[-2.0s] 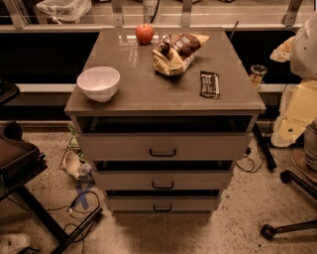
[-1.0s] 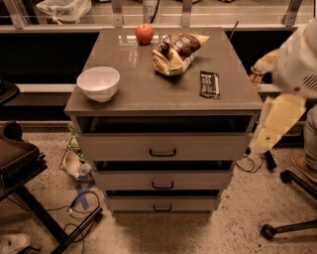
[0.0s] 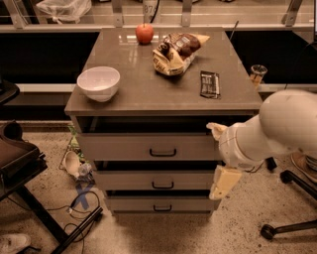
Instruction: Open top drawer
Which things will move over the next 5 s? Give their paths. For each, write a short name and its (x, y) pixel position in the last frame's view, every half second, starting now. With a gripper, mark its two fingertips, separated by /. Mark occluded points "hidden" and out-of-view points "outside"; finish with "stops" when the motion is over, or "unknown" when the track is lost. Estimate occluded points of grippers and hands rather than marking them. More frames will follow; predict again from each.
grey top drawer: (163, 139) (163, 139) (163, 139) (163, 139) (163, 139) (163, 139) (163, 139) (163, 140) (163, 142) (164, 145) (164, 147)
robot gripper: (208, 126)/(212, 198) (207, 119)/(208, 191) (204, 122)/(205, 192) (200, 120)/(204, 186) (197, 120)/(205, 182) (196, 124)/(203, 178) (194, 130)/(199, 172) (193, 131)/(195, 157) (193, 135)/(194, 153) (194, 141)/(195, 156) (196, 145)/(197, 160)

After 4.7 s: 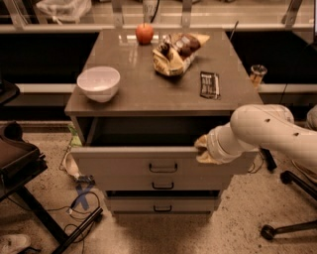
grey top drawer: (164, 146) (164, 147) (164, 149) (164, 153) (164, 155) stops
robot gripper: (195, 144)/(197, 159) (196, 146)/(198, 161) (200, 150)/(201, 165) (207, 158)/(209, 170) (211, 163)/(213, 173) (211, 164)/(213, 175) (211, 164)/(213, 179) (209, 146)/(222, 199) (210, 138)/(227, 205) (207, 127)/(218, 168) (212, 127)/(217, 146)

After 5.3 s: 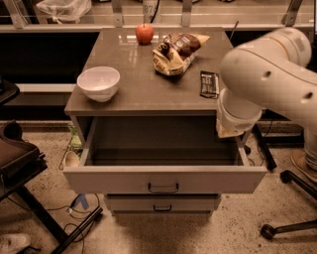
grey top drawer: (164, 156) (164, 156) (164, 156) (164, 156) (164, 156) (164, 157) (164, 162) (165, 167) (165, 172) (165, 176) (165, 176)
robot gripper: (217, 130)/(220, 136) (220, 133)/(222, 139) (215, 140)/(217, 146) (205, 148)/(208, 153) (196, 156)/(199, 161) (200, 161)/(202, 166) (206, 171)/(209, 176) (206, 173)/(209, 178) (211, 182)/(214, 187) (214, 187)/(217, 192) (214, 187)/(217, 192)

